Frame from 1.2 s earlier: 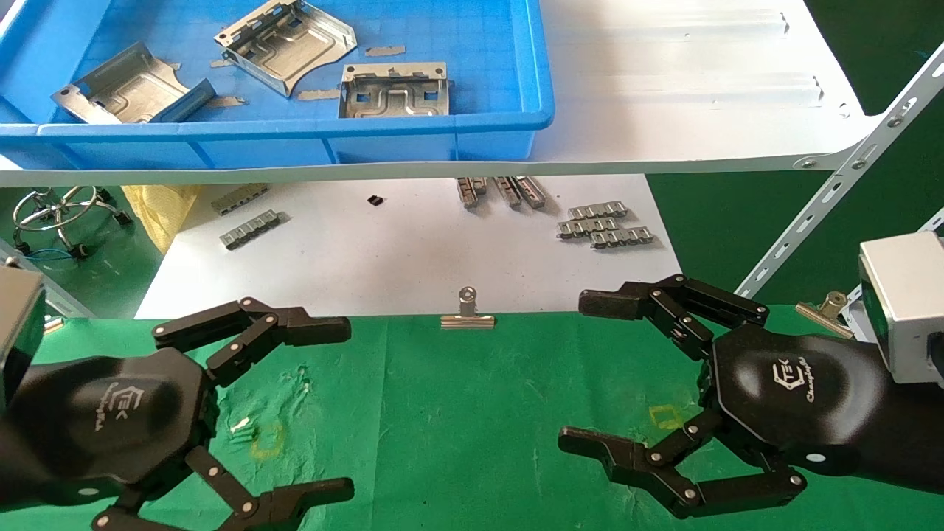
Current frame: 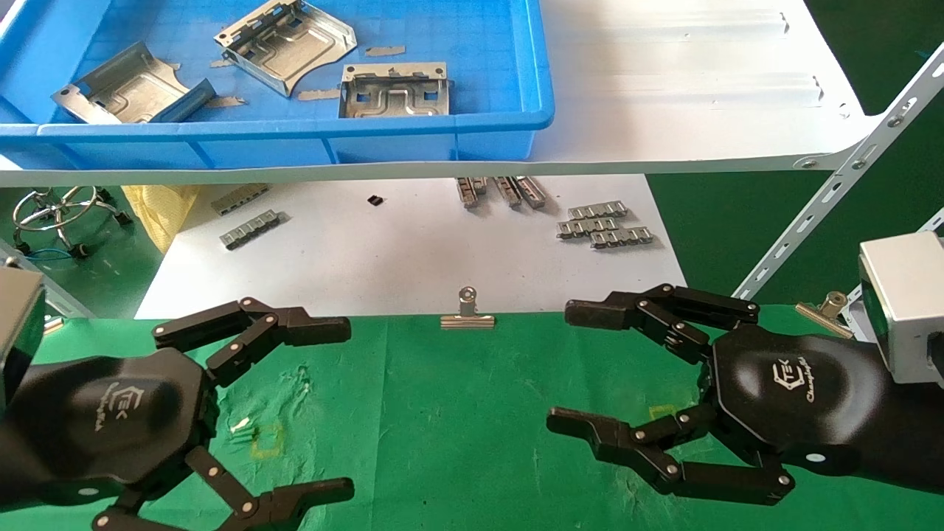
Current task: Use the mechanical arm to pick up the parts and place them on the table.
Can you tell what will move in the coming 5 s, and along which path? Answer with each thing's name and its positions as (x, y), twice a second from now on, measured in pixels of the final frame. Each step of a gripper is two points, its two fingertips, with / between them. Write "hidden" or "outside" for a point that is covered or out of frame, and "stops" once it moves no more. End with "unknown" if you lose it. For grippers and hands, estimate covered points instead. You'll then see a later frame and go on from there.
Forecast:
stamped metal bracket with curved edge: (286, 46) (286, 46) (286, 46) (286, 46) (287, 46) (289, 46) (291, 40) (299, 38) (315, 51) (332, 65) (283, 279)
robot's left gripper: (349, 469)/(345, 337) (349, 468)/(345, 336) (371, 251)/(346, 158) outside (285, 19)/outside (269, 25)/outside (266, 19)/(240, 5) outside outside outside (285, 213)/(283, 199)
robot's right gripper: (561, 422)/(570, 307) (549, 390)/(555, 328) (546, 366)/(548, 349) (546, 361)/(547, 354) (546, 364)/(547, 351) (548, 386)/(553, 332) (559, 419)/(568, 309) (568, 434)/(578, 300) stops

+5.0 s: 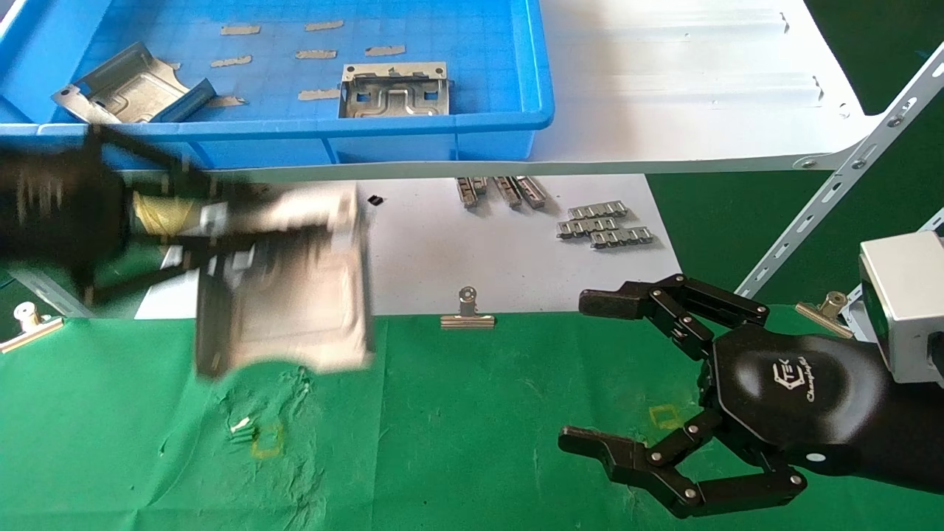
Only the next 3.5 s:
stamped metal bracket with curved edge: (283, 279) (258, 415) (268, 427) stops
robot's left gripper: (285, 213)/(283, 199) (264, 374)/(266, 363) (270, 386)/(271, 375) (288, 378)/(289, 353) (292, 362)/(284, 311) (300, 376)/(290, 306) (325, 382)/(315, 304) (341, 395)/(331, 305)

